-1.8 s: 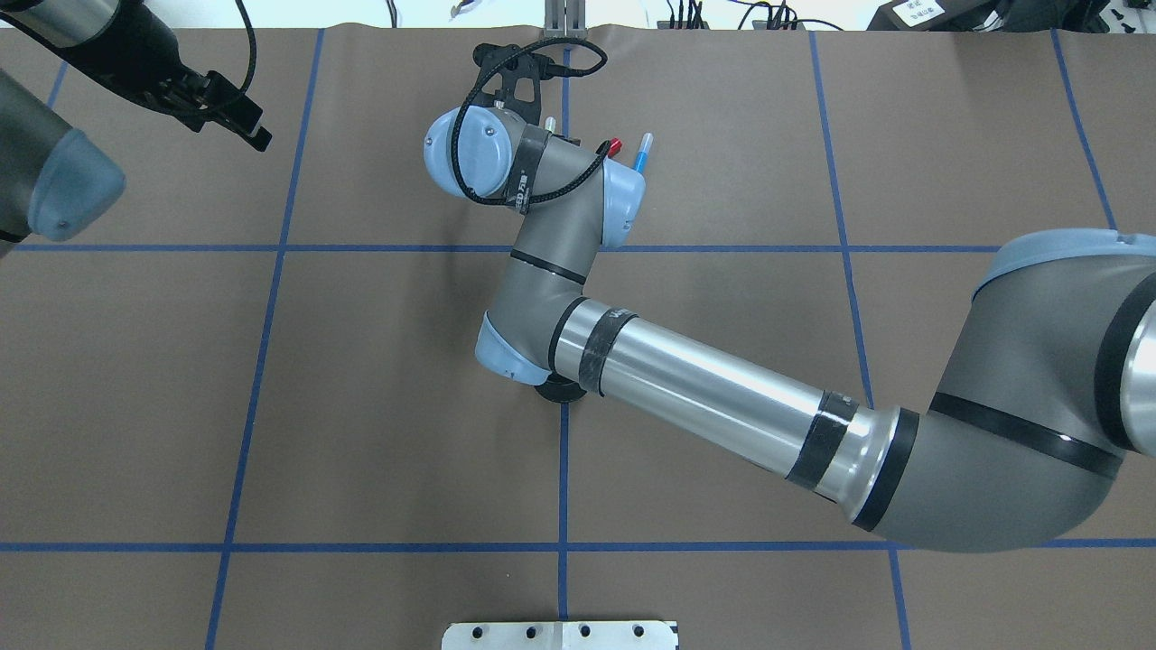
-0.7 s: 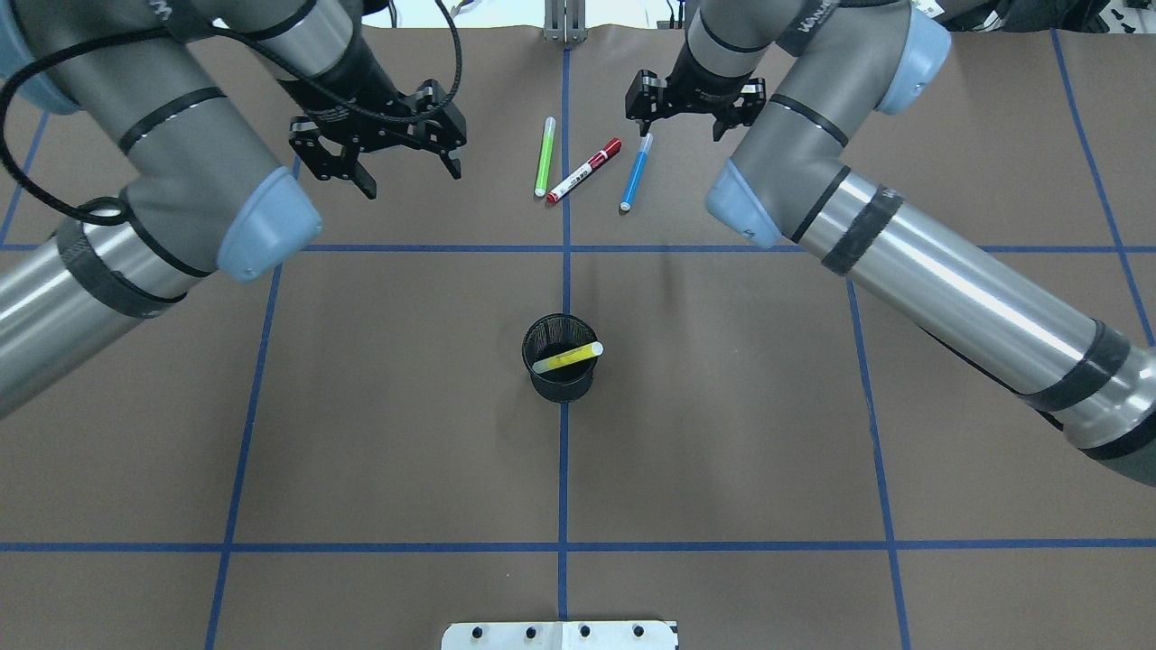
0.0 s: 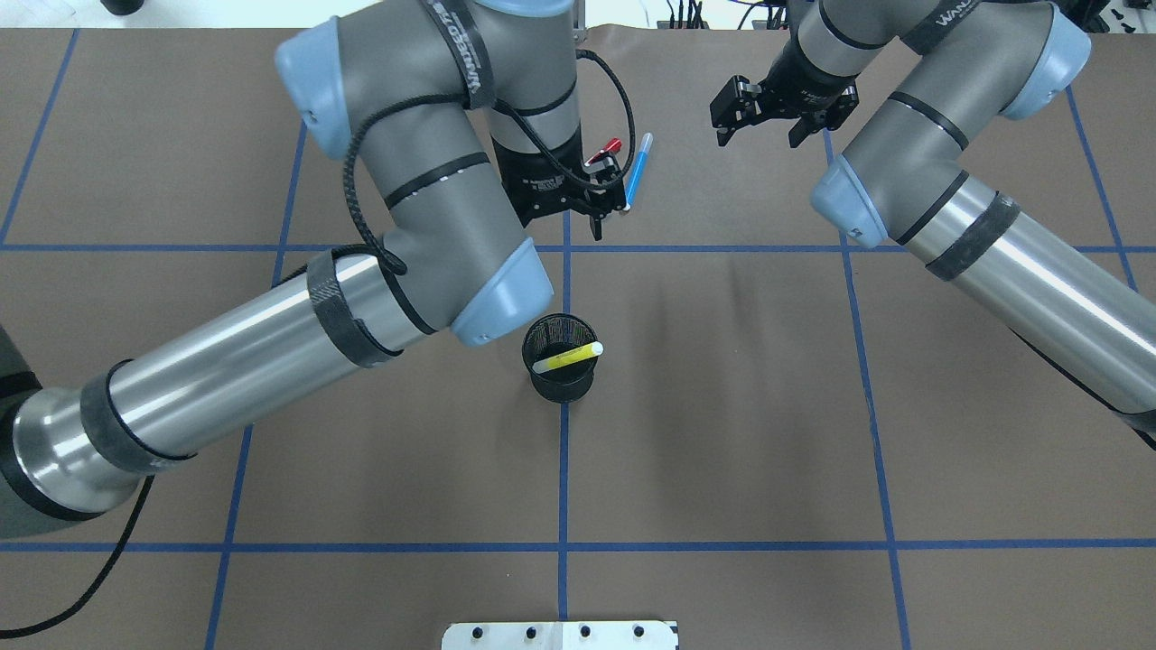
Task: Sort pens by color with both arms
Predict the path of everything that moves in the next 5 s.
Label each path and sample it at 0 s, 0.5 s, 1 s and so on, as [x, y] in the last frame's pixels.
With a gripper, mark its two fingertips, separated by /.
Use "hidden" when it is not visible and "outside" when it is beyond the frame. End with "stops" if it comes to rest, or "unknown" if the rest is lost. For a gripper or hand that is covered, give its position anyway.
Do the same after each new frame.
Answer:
robot's left gripper: [513, 253]/[590, 234] [548, 296]/[620, 281] [558, 319]/[621, 307] [568, 330]/[607, 323] [570, 338]/[602, 333] [574, 349]/[604, 345] [577, 351]/[598, 348] [580, 352]/[589, 351] [560, 354]/[605, 347] [561, 361]/[604, 356] [563, 367]/[603, 362]
robot's right gripper: [722, 142]/[787, 143] [740, 152]/[805, 156] [747, 155]/[811, 160] [747, 156]/[812, 161] stops

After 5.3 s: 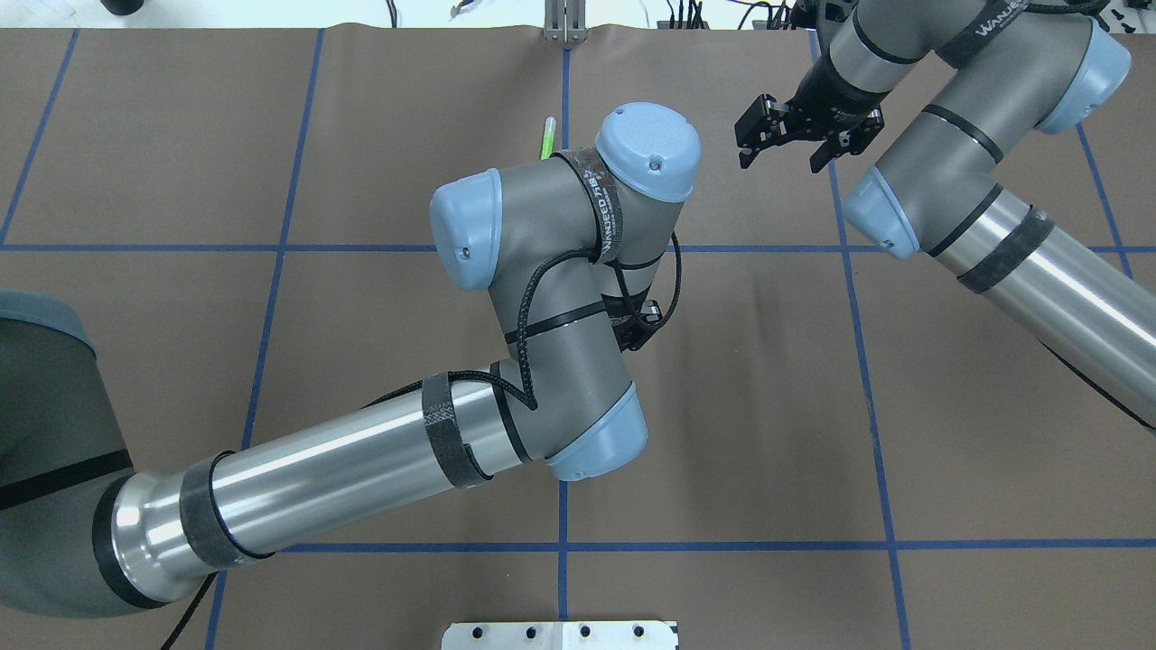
yellow marker: hidden hidden hidden hidden hidden [480, 251] hidden [482, 123] [490, 126] [501, 131] [506, 134]
robot's left gripper: [563, 368]/[602, 364] [564, 374]/[597, 370] [574, 379]/[592, 377] [576, 377]/[590, 376] [558, 352]/[574, 350] [495, 289]/[513, 290] [460, 212]/[476, 214] [463, 159]/[476, 160] [482, 133]/[494, 134] [487, 131]/[511, 134] [473, 124]/[532, 131]

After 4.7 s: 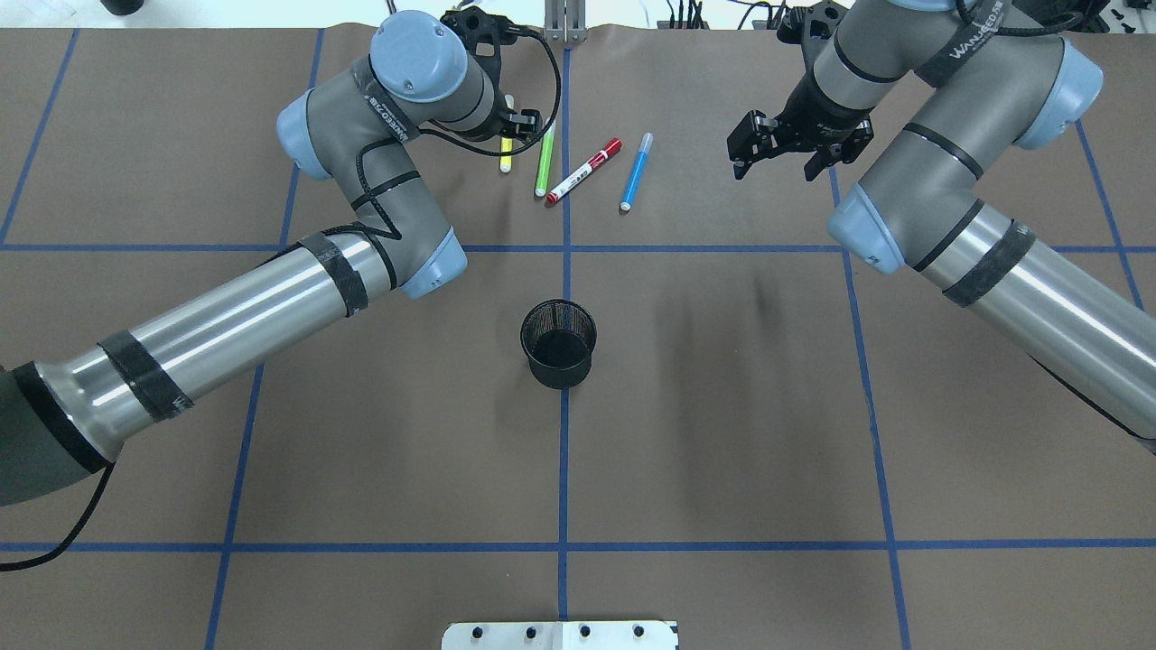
robot's left gripper: [482, 130]/[524, 136] [452, 120]/[514, 127] [286, 89]/[355, 108] [7, 44]/[78, 77] outside outside outside outside outside stops
robot's right gripper: [738, 175]/[803, 176] [760, 167]/[825, 168] [904, 165]/[967, 156] [1117, 180]/outside outside outside outside outside outside outside outside

